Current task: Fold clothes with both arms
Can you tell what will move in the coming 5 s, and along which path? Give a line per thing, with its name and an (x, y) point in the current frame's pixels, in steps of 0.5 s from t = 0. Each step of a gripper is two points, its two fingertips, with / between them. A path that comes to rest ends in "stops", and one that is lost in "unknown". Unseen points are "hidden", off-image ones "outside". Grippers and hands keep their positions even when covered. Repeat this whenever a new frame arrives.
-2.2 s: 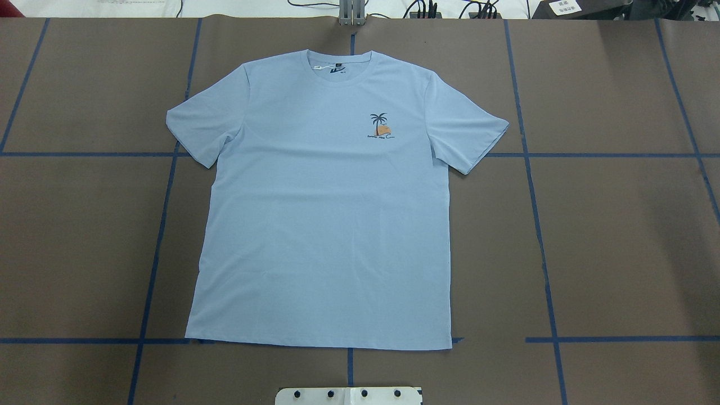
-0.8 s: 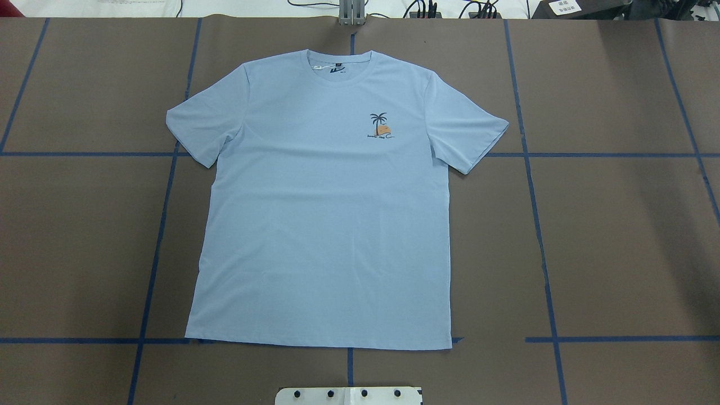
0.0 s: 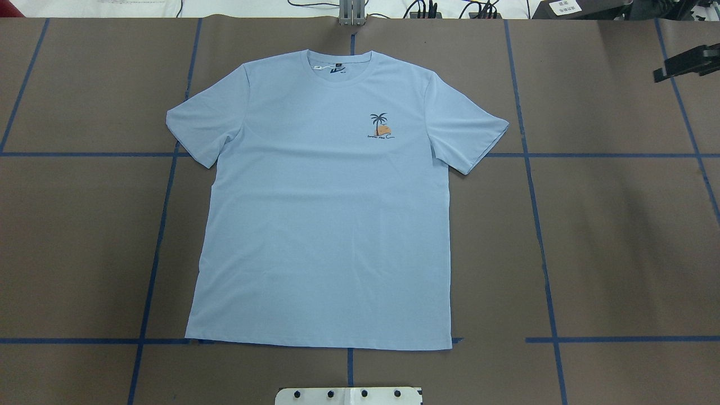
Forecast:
robot's right gripper: (659, 77)/(700, 71) (539, 96)/(573, 98) (498, 121)/(524, 123) (495, 122)/(516, 121) (497, 123)/(515, 122) (499, 124)/(511, 123) (501, 121)/(501, 121) (480, 106)/(481, 106) (430, 103)/(430, 104) (407, 110)/(407, 110) (400, 113)/(400, 113)

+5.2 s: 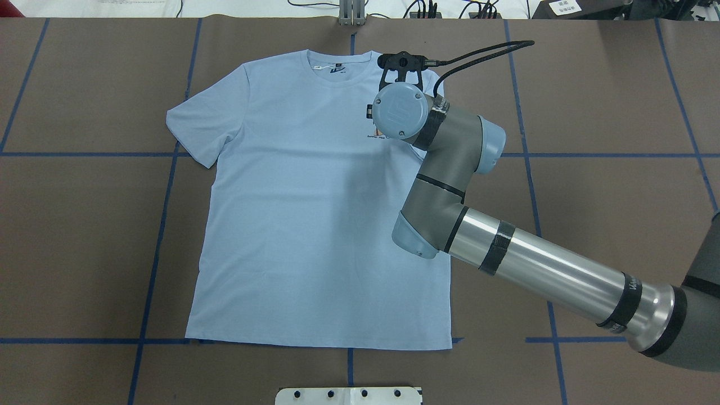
robot's left gripper: outside outside outside outside (5, 66)/(40, 72) (104, 84)/(129, 84) (149, 103)/(170, 104) (162, 116)/(180, 117) (169, 120)/(179, 120) (182, 113)/(183, 113) (226, 112)/(226, 111)
robot's right gripper: (398, 114)/(398, 114) (386, 111)/(396, 112) (370, 95)/(409, 98) (427, 60)/(469, 59) (537, 39)/(576, 32) (607, 35)/(645, 25) (614, 40)/(652, 29) stops

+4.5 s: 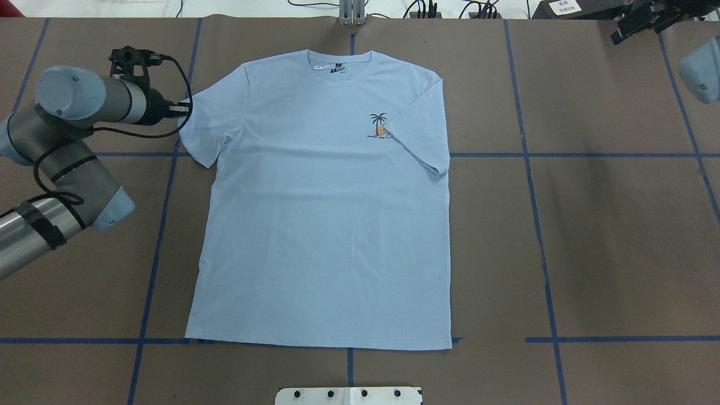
robot's left gripper: (184, 112)/(184, 112) (231, 112)/(232, 112) (265, 117)/(266, 117) (262, 117)/(275, 117) (240, 117)/(280, 117) (231, 137)/(271, 137) (210, 188)/(252, 185) (179, 271)/(221, 263) (185, 316)/(209, 308) (180, 323)/(204, 314) (180, 327)/(205, 319)
robot's right gripper: (614, 40)/(653, 29) (614, 40)/(652, 29) (612, 42)/(650, 31) (603, 47)/(641, 37) (532, 79)/(574, 79) (475, 162)/(518, 174) (448, 256)/(487, 274) (452, 311)/(486, 333) (441, 325)/(473, 347) stops

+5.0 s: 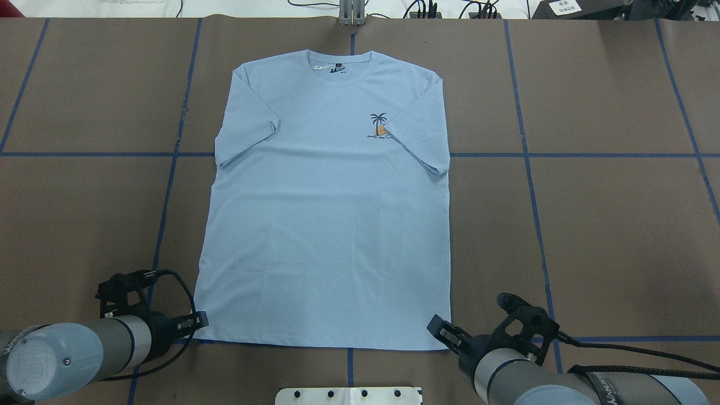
light blue t-shirt: (328, 205) (328, 205) (328, 205) (328, 205) (328, 205) (328, 205) (328, 205) (330, 206) (334, 210) (338, 215) (343, 238)
robot's left gripper: (180, 327)/(204, 319) (183, 334)/(207, 326) (191, 333)/(203, 329) (194, 332)/(200, 330) (200, 331)/(201, 331) (202, 331)/(203, 331) (203, 331)/(203, 331) (203, 331)/(203, 330) (204, 331)/(205, 331) (213, 338)/(214, 338) (197, 367)/(197, 367)
robot's right gripper: (438, 324)/(471, 346) (439, 323)/(472, 345) (439, 323)/(472, 345) (438, 324)/(471, 346) (420, 323)/(451, 342) (428, 324)/(454, 339) (431, 326)/(456, 341) (433, 330)/(452, 341) (443, 339)/(444, 339) (464, 331)/(465, 332) (513, 342)/(514, 343)

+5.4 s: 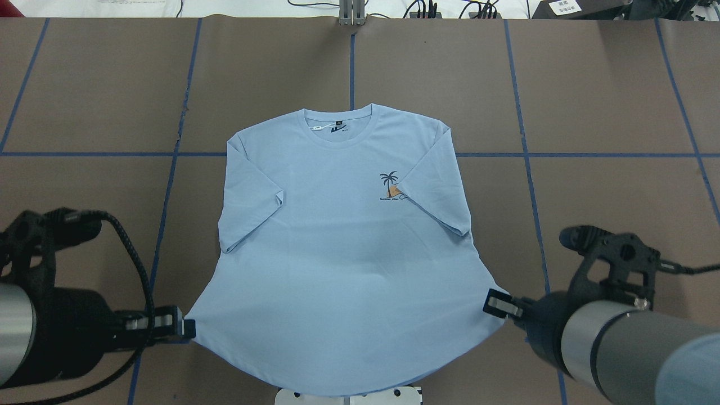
light blue t-shirt: (347, 255) (347, 198) (345, 189) stops
robot's left gripper: (192, 315)/(192, 315) (198, 199)/(199, 199) (221, 147)/(222, 147) (224, 124)/(224, 124) (226, 125)/(227, 125) (227, 126)/(231, 126) (208, 136)/(236, 138) (198, 197)/(238, 195) (205, 236)/(237, 231) (209, 249)/(237, 244) (218, 258)/(240, 255)
robot's right gripper: (503, 291)/(504, 292) (489, 177)/(490, 178) (465, 118)/(466, 118) (447, 106)/(448, 106) (445, 113)/(446, 113) (435, 113)/(448, 117) (421, 106)/(458, 113) (436, 105)/(475, 109) stops

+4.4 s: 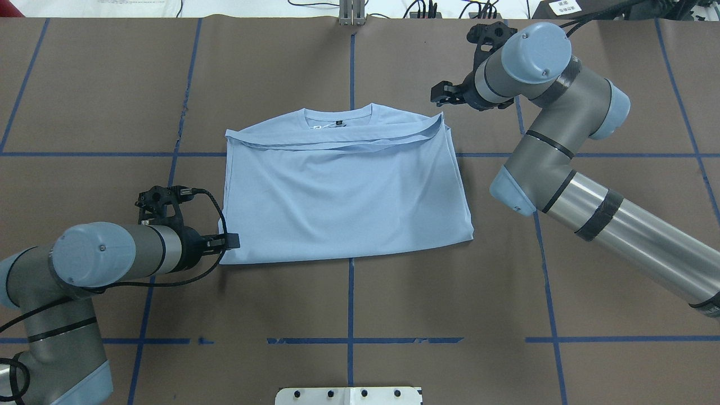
light blue t-shirt: (344, 188) (344, 188) (344, 188) (342, 185) (329, 174) (304, 153) (274, 134) stops
robot's left gripper: (207, 246)/(236, 241) (215, 257)/(240, 254) (223, 260)/(237, 258) (225, 258)/(226, 257) (194, 200)/(195, 200) (176, 114)/(177, 114) (161, 68)/(163, 69) (156, 71)/(184, 77) (154, 75)/(191, 83) stops
robot's right gripper: (439, 103)/(478, 107) (439, 103)/(478, 107) (441, 104)/(480, 108) (441, 104)/(480, 108) (442, 104)/(480, 108) (441, 104)/(479, 108) (430, 102)/(469, 109) (379, 104)/(414, 118) (350, 111)/(375, 125) (347, 124)/(371, 137) (350, 131)/(374, 142)

